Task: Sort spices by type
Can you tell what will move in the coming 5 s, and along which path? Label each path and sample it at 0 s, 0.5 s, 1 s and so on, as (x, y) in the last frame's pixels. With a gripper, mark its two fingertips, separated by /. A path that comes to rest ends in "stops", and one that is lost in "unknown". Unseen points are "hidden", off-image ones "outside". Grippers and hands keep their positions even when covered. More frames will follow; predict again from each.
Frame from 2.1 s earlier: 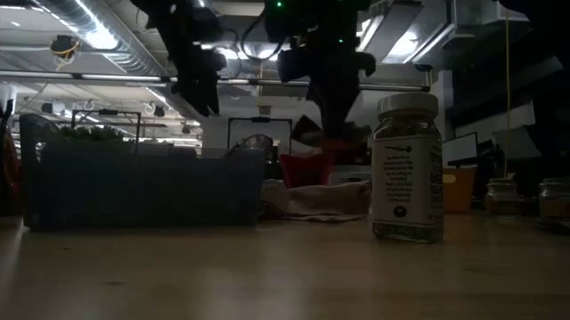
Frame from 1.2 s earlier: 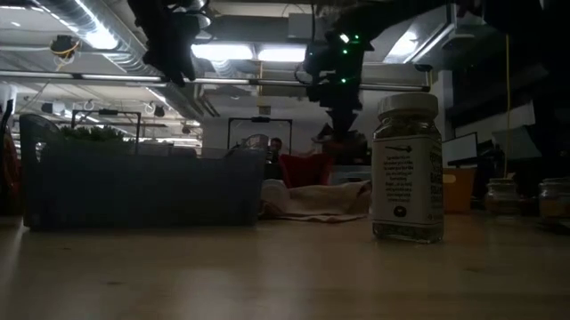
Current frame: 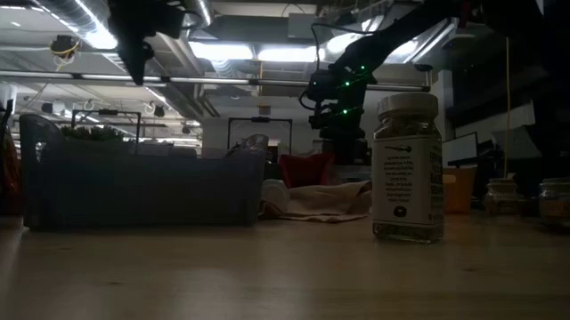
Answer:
reddish-brown spice bottle: (4, 171) (4, 171) (4, 171) (4, 171) (4, 171) hidden hidden (173, 31) (294, 52) (316, 113) (344, 151)
robot's left gripper: (139, 83)/(136, 72) (114, 68)/(97, 47) (59, 75)/(26, 51) (32, 120)/outside (31, 170)/outside (17, 181)/(3, 179) (14, 125)/(13, 124) (174, 33)/(174, 31) (297, 61)/(297, 61) (321, 116)/(321, 116) (345, 150)/(346, 150)
robot's right gripper: (337, 166)/(340, 164) (340, 165)/(344, 163) (342, 165)/(346, 163) (342, 165)/(346, 163) (341, 154)/(345, 153) (350, 103)/(354, 103) (377, 94)/(381, 95) (362, 115)/(366, 118) (350, 112)/(352, 115) (350, 85)/(352, 88) (349, 83)/(352, 86)

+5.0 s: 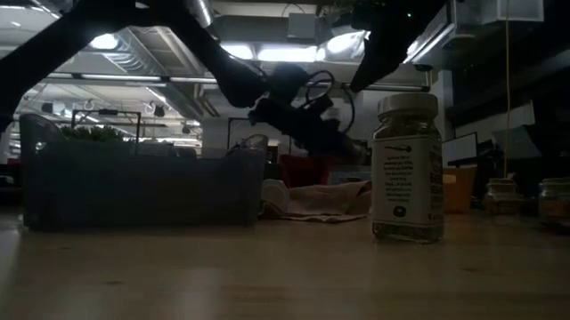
glass herb jar with white lid and label: (408, 168) (408, 168) (408, 168) (408, 168) (407, 168) (405, 168) (403, 167) (387, 156) (316, 100) (257, 81) (245, 116)
blue-gray plastic bin: (143, 182) (143, 182) (143, 182) (143, 182) (143, 182) (143, 182) (143, 182) (141, 182) (128, 182) (119, 182) (119, 182)
reddish-brown spice bottle: (344, 151) (340, 162) (337, 173) stops
robot's left gripper: (345, 150)/(346, 150) (339, 153)/(345, 154) (337, 128)/(345, 127) (307, 93)/(313, 91) (273, 93)/(276, 89) (276, 91)/(278, 85) (278, 85)/(279, 78) (257, 83)/(255, 74) (217, 44)/(212, 32) (188, 14)/outside (189, 17)/(185, 4)
robot's right gripper: (349, 83)/(352, 86) (350, 82)/(352, 86) (364, 73)/(360, 83) (366, 54)/(360, 71) (390, 10)/(361, 45) (427, 50)/(375, 82) (422, 131)/(370, 145) (402, 139)/(365, 146) (333, 74)/(310, 89) (256, 58)/(256, 67) (241, 104)/(245, 109)

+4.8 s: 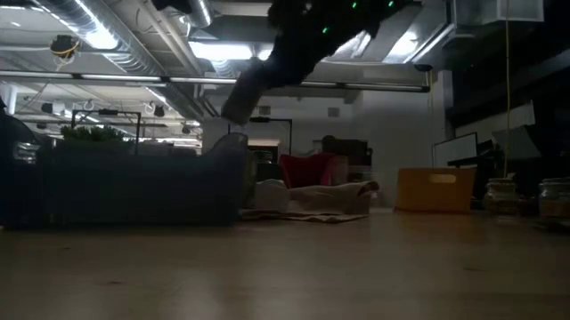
glass herb jar with white lid and label: (246, 92) (245, 152) (245, 178) stops
robot's left gripper: (188, 13)/outside (190, 19)/(186, 6) (190, 19)/(187, 6) (175, 26)/(173, 12) (100, 32)/(102, 18) (0, 82)/outside outside outside outside outside outside
robot's right gripper: (246, 76)/(249, 83) (239, 135)/(244, 138) (237, 149)/(242, 151) (238, 146)/(244, 148) (250, 96)/(255, 104) (276, 60)/(278, 72) (282, 65)/(283, 76) stops

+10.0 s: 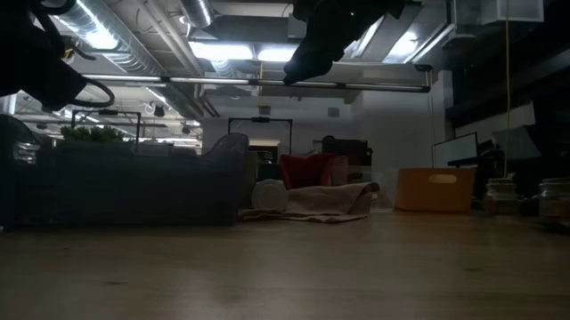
small glass jar of orange spice: hidden hidden hidden (29, 41) (131, 85) (153, 108) (151, 131) (149, 156) (146, 173) (143, 175) hidden
robot's left gripper: outside outside outside (26, 41)/(36, 15) (123, 84)/(129, 66) (147, 100)/(150, 84) (150, 118)/(148, 105) (153, 142)/(149, 134) (155, 152)/(150, 148) (153, 151)/(144, 147) (157, 152)/(144, 145)

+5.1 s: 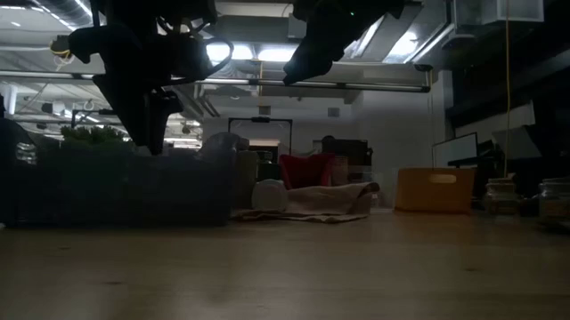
robot's left gripper: (157, 152)/(143, 145) (120, 102)/(110, 87) outside outside outside outside outside outside outside outside (2, 169)/outside

